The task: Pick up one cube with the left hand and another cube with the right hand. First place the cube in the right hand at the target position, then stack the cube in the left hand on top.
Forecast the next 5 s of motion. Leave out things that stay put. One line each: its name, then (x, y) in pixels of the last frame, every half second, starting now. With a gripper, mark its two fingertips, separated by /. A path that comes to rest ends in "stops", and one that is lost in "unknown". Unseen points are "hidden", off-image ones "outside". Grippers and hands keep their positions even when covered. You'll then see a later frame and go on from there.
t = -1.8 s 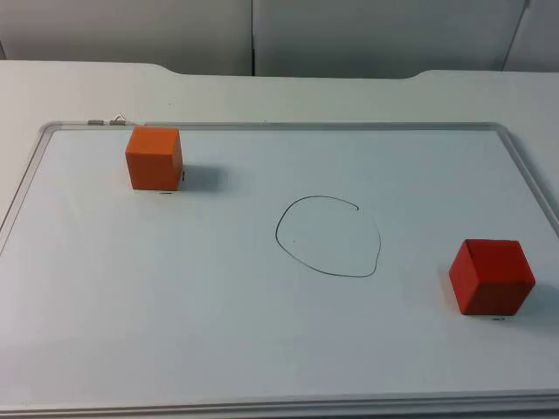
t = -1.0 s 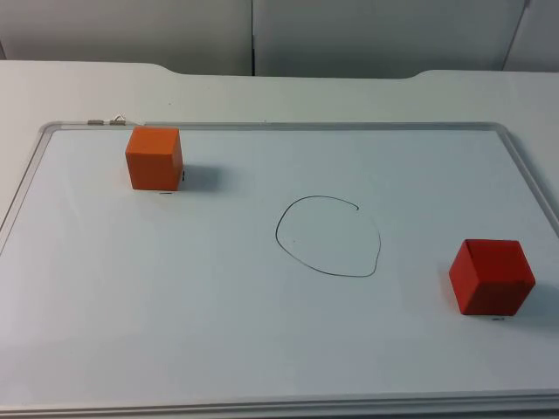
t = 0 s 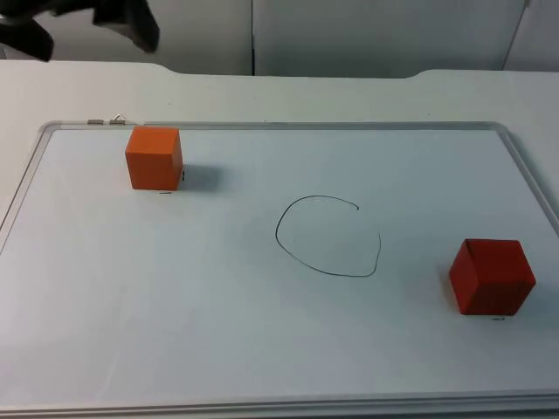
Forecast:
robot's left gripper: (66, 56)/(148, 51) (121, 118)/(195, 117) (128, 147)/(199, 147) (130, 156)/(199, 158) (138, 147)/(176, 150) outside outside outside outside stops
robot's right gripper: outside outside outside outside outside outside outside outside outside outside (554, 209)/outside

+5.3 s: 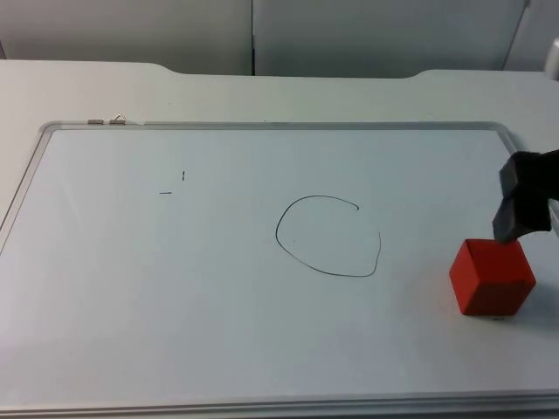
red cube: (492, 277) (492, 277) (493, 269) hidden hidden hidden hidden hidden (531, 162) (410, 196) (363, 216)
robot's right gripper: (516, 236)/outside (462, 274)/(549, 279) (466, 277)/(513, 279) (504, 151)/(555, 151) outside outside outside outside (540, 153)/outside (386, 208)/(429, 191) (330, 221)/(369, 206)

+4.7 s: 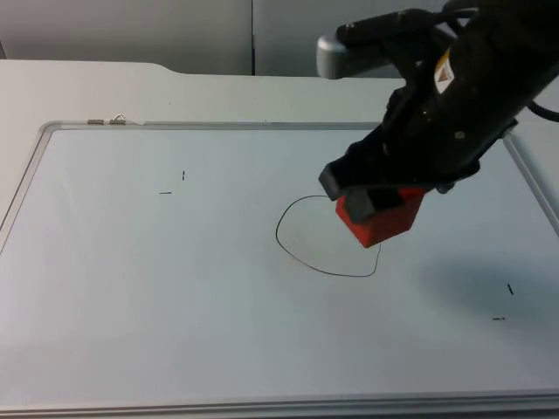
red cube: (380, 203) (352, 224) (340, 227) (337, 224) (335, 223) stops
robot's right gripper: (355, 212)/(396, 196) (325, 236)/(363, 220) (315, 238)/(352, 223) (315, 235)/(352, 219) (312, 231)/(349, 216) (310, 236)/(347, 220) (298, 249)/(361, 222) outside outside stops

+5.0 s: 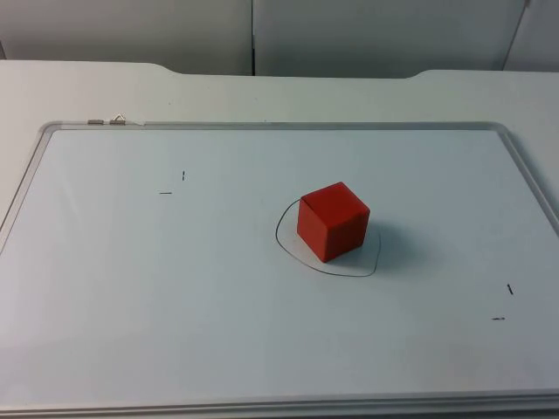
orange cube: hidden hidden (301, 154) (327, 174) (330, 178) stops
robot's left gripper: outside (201, 37)/(246, 58) (318, 128)/(356, 150) (327, 156)/(363, 177) (328, 172)/(362, 193) (329, 167)/(363, 188) (324, 162)/(369, 190) (337, 66)/(392, 94) outside outside outside

